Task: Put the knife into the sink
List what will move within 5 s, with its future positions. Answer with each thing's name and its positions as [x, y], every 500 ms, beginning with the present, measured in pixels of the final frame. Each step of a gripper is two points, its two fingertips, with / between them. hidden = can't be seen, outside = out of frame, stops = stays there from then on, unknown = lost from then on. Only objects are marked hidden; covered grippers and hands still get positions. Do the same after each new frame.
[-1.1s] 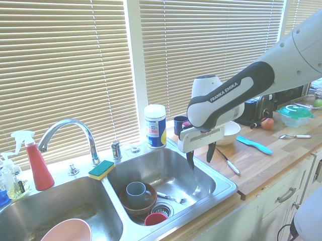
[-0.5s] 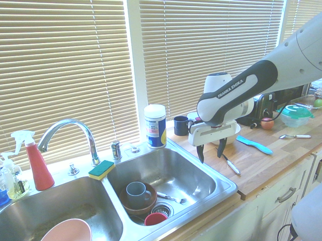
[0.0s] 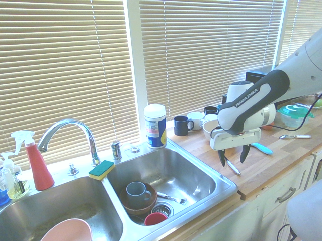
silver table knife: [229, 162] [229, 162] [229, 162] [229, 162] [226, 157] [223, 153] [195, 150] [175, 159] [168, 175] [163, 189] [162, 192]
robot gripper: [224, 167]/[242, 163] [230, 169]/[248, 166] [230, 171]/[245, 169] [233, 170]/[240, 169] [230, 166]/[236, 165] [227, 162]/[231, 160] [200, 158]/[204, 156] [180, 168]/[184, 166] [173, 183]/[177, 181] [168, 198]/[172, 197] [167, 201]/[170, 200]

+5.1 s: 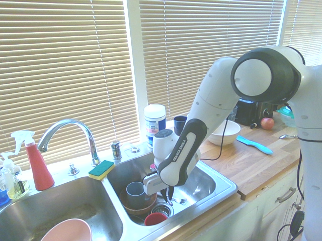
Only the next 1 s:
silver table knife: [162, 192] [161, 194] [162, 200]

